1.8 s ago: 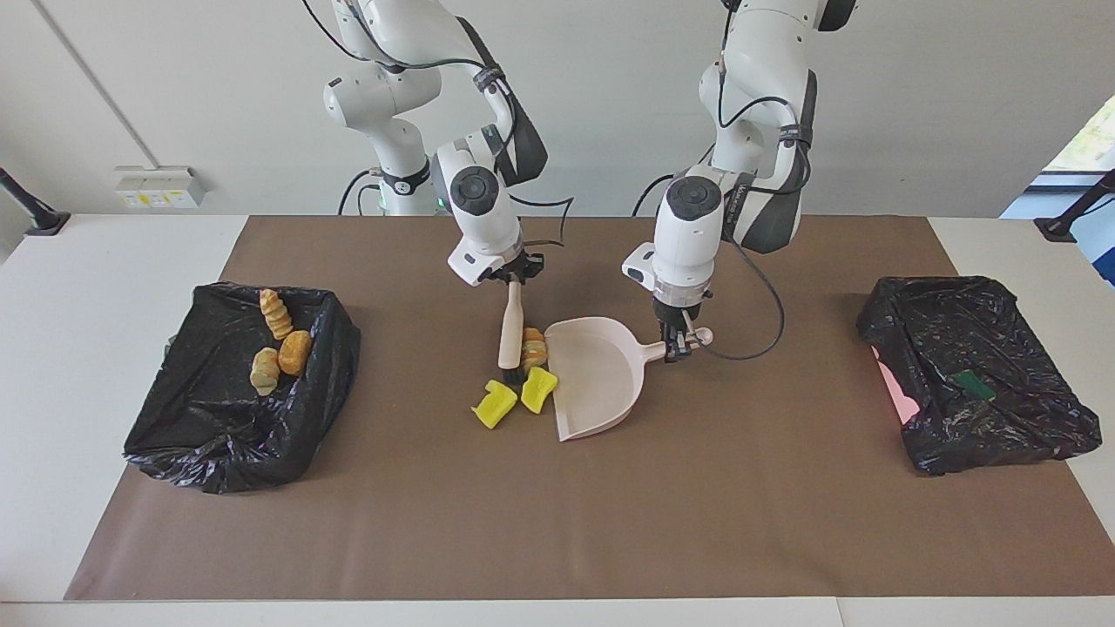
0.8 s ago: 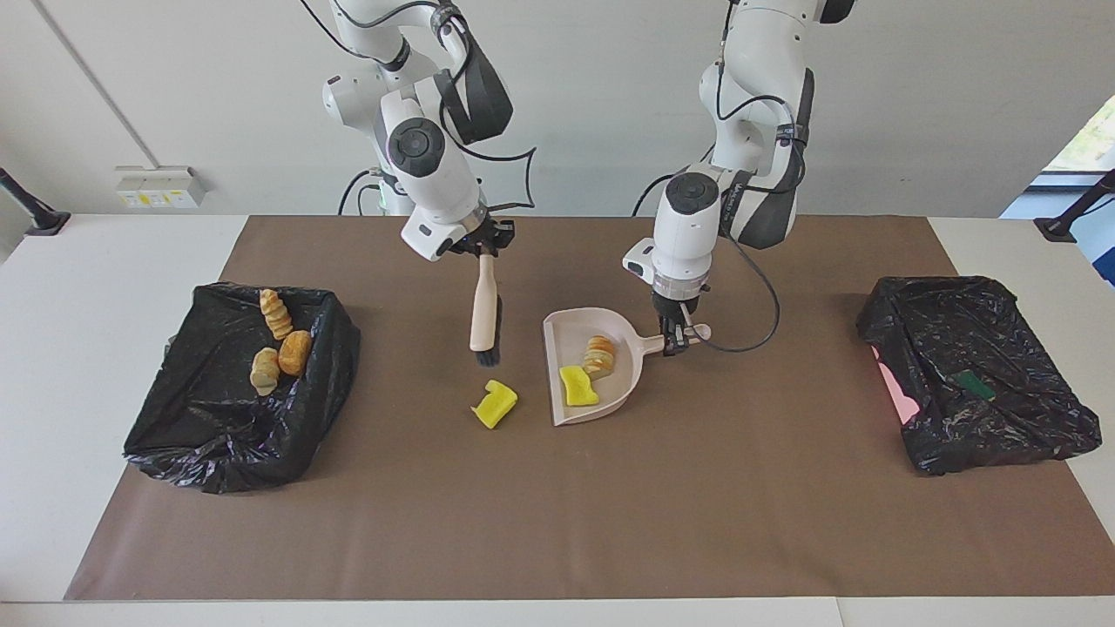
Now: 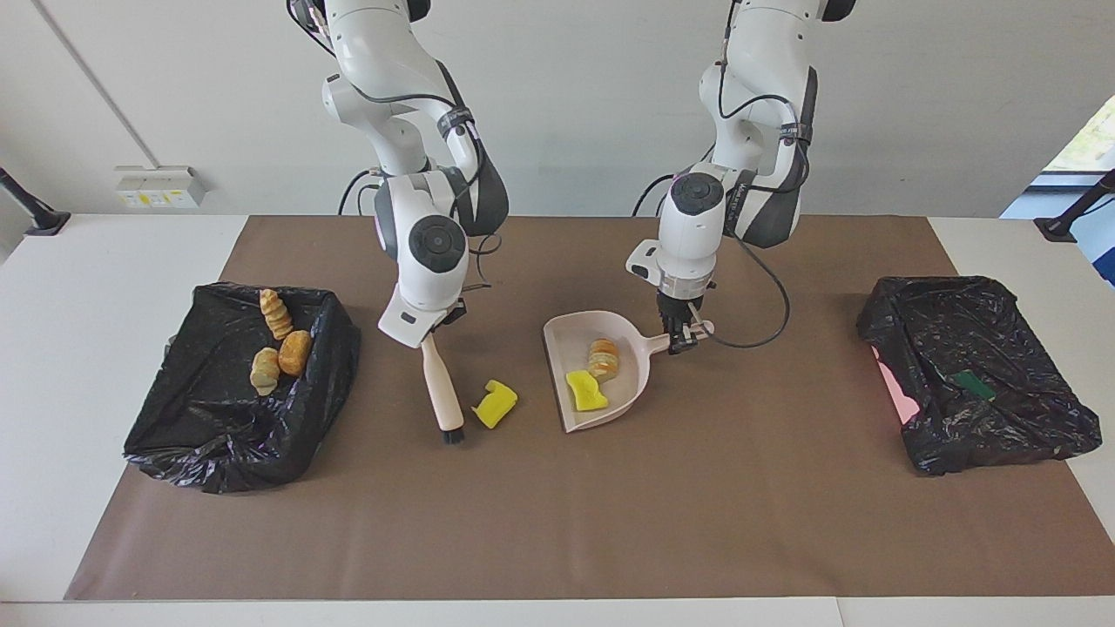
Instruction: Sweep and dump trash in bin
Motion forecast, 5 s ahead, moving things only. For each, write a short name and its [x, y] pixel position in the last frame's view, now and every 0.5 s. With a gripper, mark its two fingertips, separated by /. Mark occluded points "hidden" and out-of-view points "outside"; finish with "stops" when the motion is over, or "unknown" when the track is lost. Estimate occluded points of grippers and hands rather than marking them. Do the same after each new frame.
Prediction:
beige hand brush: [441, 385] [520, 369] [553, 353] [522, 309] [524, 274] [544, 256] [551, 246] stops
pale pink dustpan: [599, 366] [599, 366] [599, 366] [601, 368] [623, 376] [695, 362] [805, 343] [947, 323] [1003, 309] [1025, 308] [1043, 308]
small croissant: [603, 359] [603, 359] [613, 354] [616, 354] [638, 362] [708, 347] [812, 326] [944, 303] [1000, 288] [1007, 293] [984, 310]
yellow sponge piece: [585, 390] [585, 390] [604, 390] [609, 391] [632, 400] [707, 388] [825, 367] [979, 341] [1040, 324] [1042, 329] [1021, 348]
yellow sponge piece: [495, 404] [543, 380] [584, 368] [588, 367] [608, 376] [679, 361] [791, 342] [935, 323] [990, 309] [993, 316] [975, 337]
robot's left gripper: [668, 341]/[673, 353] [668, 341]/[673, 353] [668, 341]/[673, 354] [673, 344]/[678, 356] [715, 353]/[721, 366] [799, 329]/[807, 342] [917, 293]/[931, 306] [1014, 263]/[1033, 272] [1088, 237]/[1107, 245] [1112, 248]/outside outside
robot's right gripper: [435, 337]/[448, 334] [520, 313]/[532, 309] [546, 296]/[559, 294] [509, 231]/[523, 231] [536, 222]/[549, 222] [552, 216]/[563, 218] [545, 212]/[556, 214] [546, 211]/[557, 212] [541, 212]/[568, 214] [533, 232]/[576, 234] [495, 259]/[542, 263]

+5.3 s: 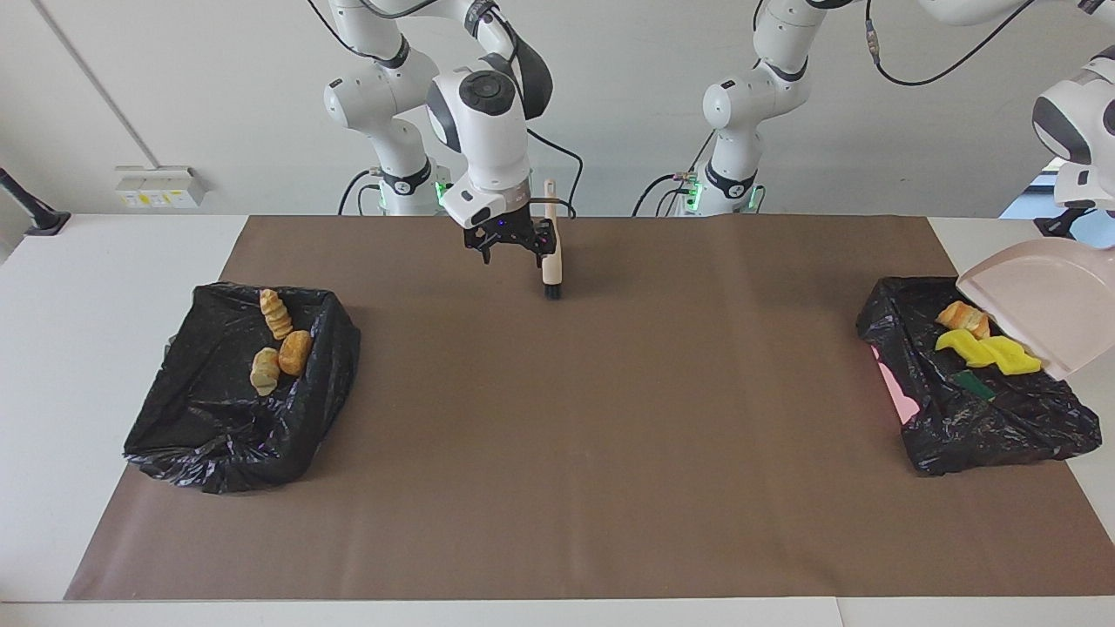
pale pink dustpan: [1049, 303] [1030, 307] [989, 339] [823, 420] [770, 426] [669, 428] [615, 438] [582, 442] [561, 442] stops
robot's left gripper: outside [1077, 245]/[1098, 254] [951, 307]/[971, 316] [808, 347]/[826, 354] [689, 347]/[707, 351] [637, 362]/[654, 365] [579, 368]/[596, 369] [563, 372]/[578, 373] [568, 372]/[619, 374] [680, 319]/[739, 324] [772, 246]/[835, 253]
robot's right gripper: [458, 268]/[509, 269] [358, 258]/[415, 258] [307, 239]/[365, 244] [253, 218]/[312, 225] [255, 218]/[316, 227] [275, 217]/[337, 225] [248, 219]/[312, 221] [251, 218]/[316, 219] [270, 216]/[334, 217] [255, 217]/[320, 218] [254, 216]/[319, 218]

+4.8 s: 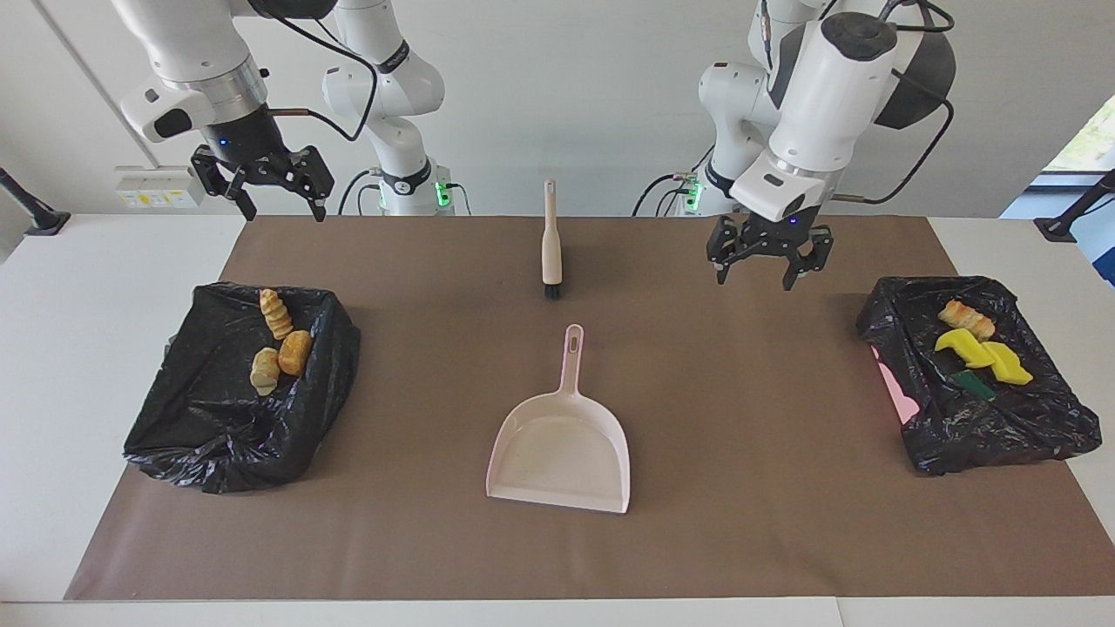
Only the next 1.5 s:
robot's left gripper: [734, 273]/[795, 278] [825, 217]/[891, 226] [875, 210]/[941, 218] [863, 209]/[929, 218]

